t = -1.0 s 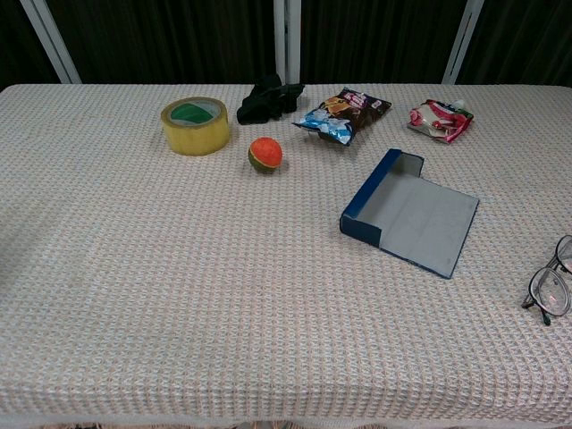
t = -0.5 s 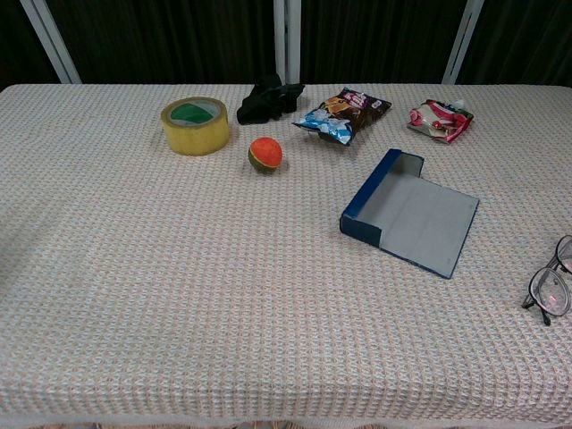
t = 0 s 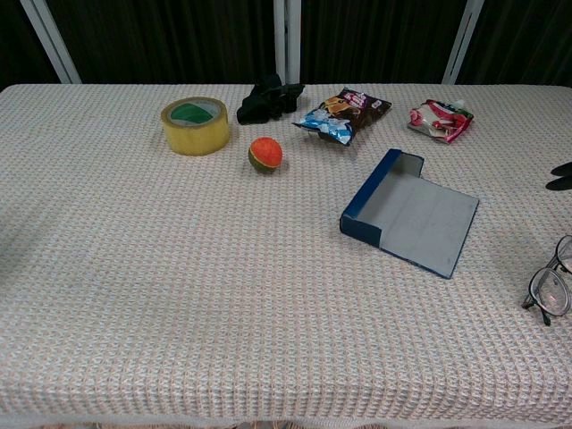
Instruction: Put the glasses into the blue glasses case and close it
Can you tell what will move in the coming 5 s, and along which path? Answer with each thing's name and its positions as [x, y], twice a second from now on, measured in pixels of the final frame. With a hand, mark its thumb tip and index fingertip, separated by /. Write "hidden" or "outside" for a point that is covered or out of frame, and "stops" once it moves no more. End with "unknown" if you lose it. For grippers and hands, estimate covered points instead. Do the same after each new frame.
round wire-frame glasses: [554, 278] [554, 278] [554, 278] [554, 278] [558, 278] [542, 258] [469, 220] [417, 203] [399, 202] [392, 201] [391, 201]
five-fingered robot hand: [570, 250]/[547, 186] [570, 262]/[524, 220] [567, 271]/[523, 246] [561, 271]/[541, 259] [560, 268]/[554, 263] [545, 249]/[542, 246] [475, 213]/[471, 210] [419, 198]/[415, 194] [404, 196]/[395, 193] [417, 190]/[380, 154] [465, 215]/[399, 151]

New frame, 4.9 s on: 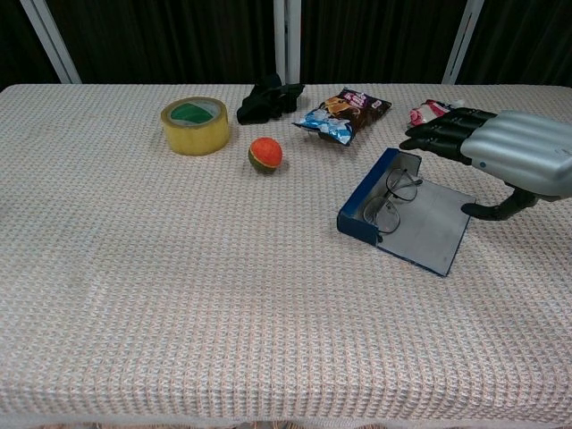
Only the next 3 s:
round wire-frame glasses: [391, 201] [391, 201] [374, 194] [367, 190] [428, 207] [455, 226] hidden
blue glasses case: [407, 212] [407, 212] [390, 203] [381, 196] [444, 208] [460, 222] [450, 222]
five-fingered robot hand: [463, 208]/[400, 146] [472, 242]/[392, 172] [437, 233]/[374, 166] [425, 219]/[407, 209] [497, 201]/[483, 197] [493, 202]/[479, 196] [462, 197]/[418, 130]

